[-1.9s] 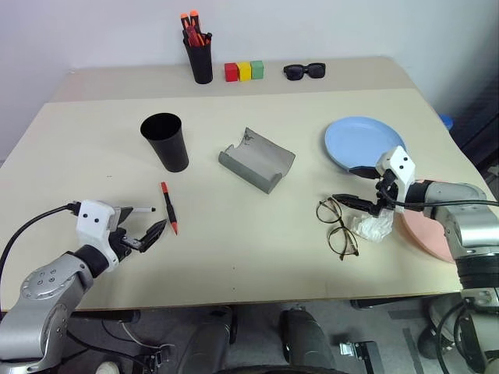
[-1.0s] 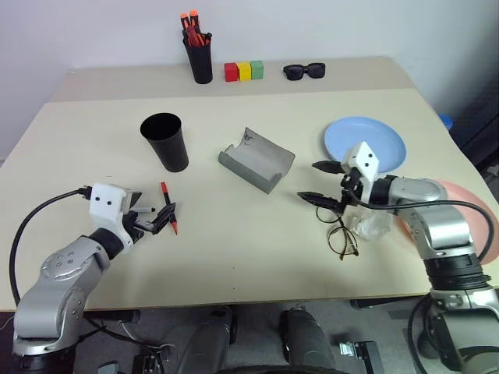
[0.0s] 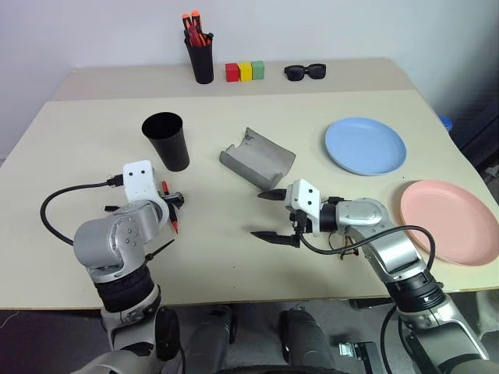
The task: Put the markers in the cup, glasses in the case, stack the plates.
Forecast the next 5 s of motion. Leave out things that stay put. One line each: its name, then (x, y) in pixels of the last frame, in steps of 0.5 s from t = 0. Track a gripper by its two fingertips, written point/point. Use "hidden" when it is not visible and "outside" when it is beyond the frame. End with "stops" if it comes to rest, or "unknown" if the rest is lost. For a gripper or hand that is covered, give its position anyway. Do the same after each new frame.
red and black marker: (169, 208) (169, 208) (177, 206) (162, 156) (147, 106) (136, 69) hidden (158, 132) stops
left gripper: (151, 196)/(181, 196) (162, 198)/(194, 196) (172, 202)/(180, 201) (159, 157)/(167, 156) (147, 112)/(153, 111) (138, 78)/(144, 77) (128, 93)/(158, 87) (45, 125)/(90, 110) (98, 199)/(129, 186) (111, 217)/(122, 210) (106, 198)/(113, 193)
right gripper: (257, 195)/(250, 232) (260, 201)/(256, 240) (262, 203)/(260, 242) (257, 175)/(245, 210) (251, 147)/(231, 178) (245, 127)/(219, 155) (242, 130)/(217, 158) (243, 139)/(223, 172) (239, 168)/(232, 208) (244, 182)/(239, 222) (243, 183)/(239, 223)

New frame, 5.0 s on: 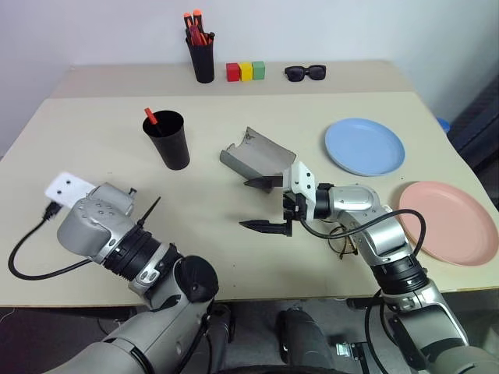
gray glasses case: (257, 160) (257, 160) (257, 160) (257, 160) (256, 160) (253, 158) (243, 156) (240, 179) (239, 200) stops
left gripper: (106, 198)/(113, 193) (122, 152)/(130, 148) (137, 106)/(147, 103) (123, 84)/(162, 79) (199, 106)/(237, 117) (237, 151)/(247, 177) (240, 168)/(245, 178) (244, 189)/(246, 202) (246, 202)/(249, 231) (246, 212)/(253, 247) (240, 222)/(251, 256)
right gripper: (243, 183)/(239, 223) (246, 163)/(234, 199) (249, 144)/(230, 174) (251, 132)/(228, 161) (272, 152)/(258, 187) (288, 172)/(276, 206) (295, 178)/(282, 212) (310, 180)/(297, 212) (328, 181)/(314, 212) (341, 199)/(324, 225) (345, 214)/(333, 230)

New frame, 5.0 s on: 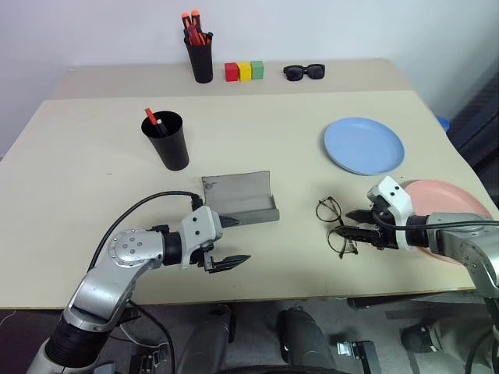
gray glasses case: (239, 200) (239, 200) (239, 200) (239, 200) (239, 200) (239, 200) (237, 202) (235, 212) (238, 217) stops
round-framed eyeglasses: (338, 228) (332, 221) (270, 194) (238, 194) (236, 207) (236, 210) (236, 210) (234, 213) hidden hidden hidden
blue plate: (364, 145) (364, 145) (364, 145) (364, 145) (364, 145) (364, 145) (364, 145) (364, 145) (363, 145) (361, 141) (383, 141)
left gripper: (240, 222)/(251, 256) (240, 218)/(253, 251) (196, 209)/(214, 236) (174, 210)/(196, 234) (176, 206)/(198, 230) (201, 168)/(212, 176) (220, 165)/(225, 168) (223, 184)/(227, 189) (230, 206)/(235, 215) (245, 199)/(250, 209) (255, 208)/(261, 217)
right gripper: (345, 214)/(333, 230) (338, 213)/(334, 219) (276, 187)/(274, 192) (243, 186)/(241, 191) (243, 183)/(240, 207) (258, 178)/(253, 208) (290, 182)/(282, 211) (300, 183)/(290, 211) (315, 168)/(305, 191) (339, 154)/(335, 164) (359, 158)/(354, 167)

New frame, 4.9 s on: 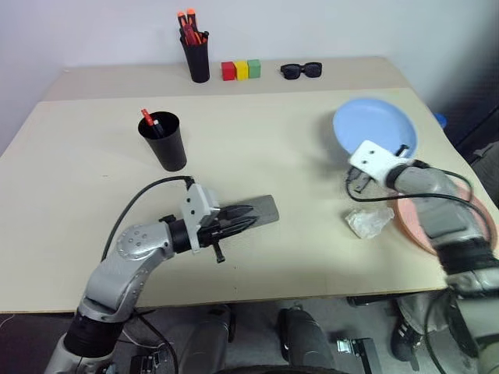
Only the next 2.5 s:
blue plate: (375, 131) (416, 179) (453, 219) (454, 221) (454, 221) (447, 217)
crumpled white tissue: (371, 223) (371, 223) (371, 223) (371, 223) (450, 194) (431, 212)
left gripper: (253, 207)/(259, 217) (264, 211)/(268, 221) (269, 213)/(273, 223) (270, 214)/(274, 224) (278, 217)/(282, 228) (203, 192)/(209, 199)
right gripper: (355, 154)/(352, 161) (376, 174)/(366, 193) (375, 200)/(362, 230) (368, 218)/(363, 225) (445, 192)/(441, 198) (370, 160)/(351, 184)

